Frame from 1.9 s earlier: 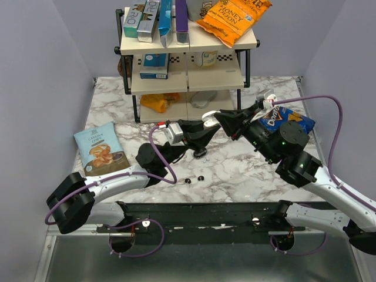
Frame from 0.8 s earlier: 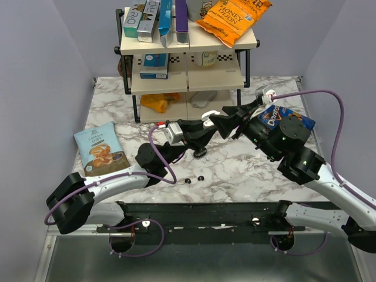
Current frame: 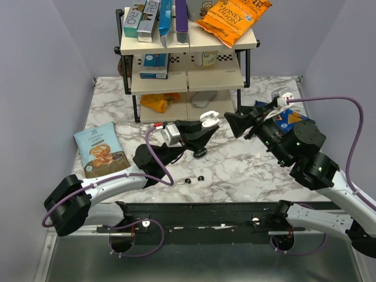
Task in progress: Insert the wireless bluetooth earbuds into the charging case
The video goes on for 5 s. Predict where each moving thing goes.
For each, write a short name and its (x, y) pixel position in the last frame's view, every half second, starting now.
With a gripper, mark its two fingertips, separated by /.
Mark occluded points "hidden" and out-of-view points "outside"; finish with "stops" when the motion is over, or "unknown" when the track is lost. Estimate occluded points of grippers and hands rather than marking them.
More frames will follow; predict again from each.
white charging case: (210, 120) (210, 122) (210, 122) (210, 122) (210, 123) (210, 123) (210, 124) (210, 125) (211, 127) stops
white earbud: (215, 120) (216, 121) (216, 122) (216, 122) (216, 123) (215, 123) (215, 124) (214, 125) (214, 127) (213, 129) (212, 129)
robot's left gripper: (215, 119)/(218, 125) (215, 121)/(219, 126) (215, 122)/(219, 127) (216, 122)/(219, 128) (216, 122)/(219, 128) (216, 122)/(219, 128) (216, 123)/(219, 129) (216, 125)/(219, 131) (218, 128)/(221, 134) stops
robot's right gripper: (226, 112)/(239, 106) (223, 114)/(237, 108) (222, 114)/(235, 107) (220, 116)/(232, 109) (222, 116)/(235, 108) (217, 117)/(230, 109) (220, 117)/(233, 108) (218, 117)/(231, 108) (214, 122)/(226, 111) (217, 121)/(230, 110) (217, 123)/(231, 112)

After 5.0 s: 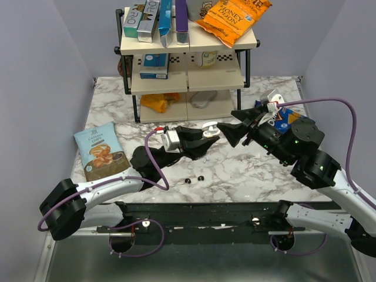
robot's right gripper: (217, 123)/(231, 112) (214, 128)/(227, 116) (215, 126)/(223, 117) (214, 135)/(221, 127) (213, 134)/(220, 126) (210, 134)/(217, 126) (210, 131)/(216, 125) (210, 130)/(214, 126) (210, 129)/(213, 127) (211, 129)/(213, 127) (214, 128)/(216, 127)

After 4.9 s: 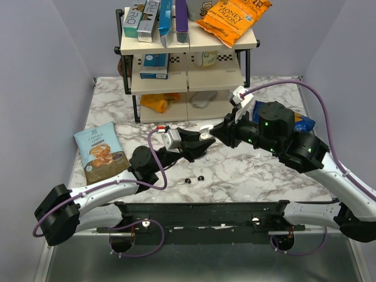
white charging case: (207, 132) (205, 130) (205, 131) (204, 131) (204, 132) (204, 132) (204, 131) (205, 131) (206, 134) (210, 140) (209, 136)
white earbud: (209, 134) (210, 132) (209, 133) (209, 133) (209, 133) (209, 133) (209, 133) (209, 133) (211, 137) (214, 144) (213, 139)
robot's left gripper: (213, 133)/(215, 138) (211, 131)/(213, 136) (210, 132)/(213, 137) (209, 132)/(212, 137) (209, 132)/(212, 137) (209, 132)/(212, 137) (209, 132)/(212, 137) (210, 131)/(213, 137) (210, 133)/(212, 139) (215, 142)/(216, 148) (214, 137)/(215, 143)
robot's right gripper: (212, 129)/(214, 127) (218, 125)/(218, 125) (220, 123)/(221, 122) (217, 121)/(223, 116) (215, 124)/(221, 119) (216, 126)/(222, 121) (215, 127)/(221, 122) (212, 132)/(217, 127) (225, 125)/(232, 119) (220, 127)/(228, 121) (219, 129)/(226, 123)

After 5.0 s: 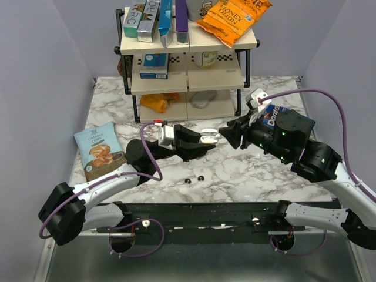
white charging case: (209, 136) (207, 133) (207, 132) (207, 131) (206, 130) (204, 130) (202, 129) (201, 128) stops
white earbud: (213, 139) (211, 136) (211, 135) (211, 134) (210, 133) (208, 133) (206, 132) (205, 131) stops
robot's left gripper: (214, 137)/(215, 143) (213, 133)/(214, 139) (213, 132)/(214, 138) (210, 124)/(212, 130) (209, 131)/(209, 135) (209, 134)/(209, 138) (207, 132)/(207, 137) (206, 131)/(206, 136) (206, 130)/(206, 136) (204, 128)/(205, 133) (204, 131)/(204, 137)
robot's right gripper: (219, 129)/(226, 123) (218, 131)/(225, 124) (217, 132)/(224, 125) (215, 135)/(223, 127) (220, 133)/(230, 122) (217, 132)/(228, 122) (206, 135)/(215, 126) (204, 138)/(213, 129) (202, 139)/(210, 129) (203, 139)/(212, 129) (221, 127)/(229, 120)

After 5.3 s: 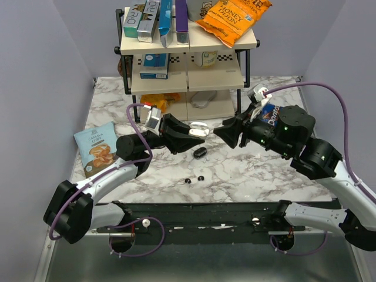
white charging case: (199, 130) (199, 130) (198, 129) (198, 129) (197, 131) (188, 141) (179, 153) stops
white earbud: (203, 133) (203, 133) (202, 132) (202, 132) hidden (193, 143) (184, 155) stops
robot's left gripper: (204, 133)/(204, 138) (205, 133)/(204, 138) (204, 132)/(204, 137) (205, 133)/(205, 138) (205, 133)/(205, 138) (190, 142)/(191, 148) (189, 155)/(191, 161) (183, 154)/(186, 159) stops
robot's right gripper: (214, 130)/(222, 122) (210, 132)/(219, 123) (208, 133)/(217, 124) (205, 132)/(213, 123) (203, 130)/(214, 119) (220, 141)/(233, 135) (210, 159)/(221, 156) (204, 155)/(214, 155) (205, 158)/(214, 157) (206, 159)/(213, 158) (209, 158)/(213, 158)

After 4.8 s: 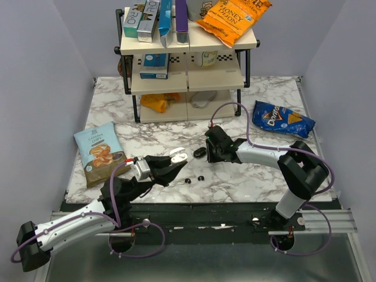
robot's right gripper: (208, 159)/(212, 158) (210, 158)/(213, 157) (208, 160)/(218, 155) (216, 159)/(216, 159) (213, 161)/(213, 161) (213, 159)/(213, 159) (216, 155)/(216, 155) (215, 158)/(215, 158) (210, 158)/(210, 158) (212, 156)/(212, 156) (214, 155)/(215, 155)

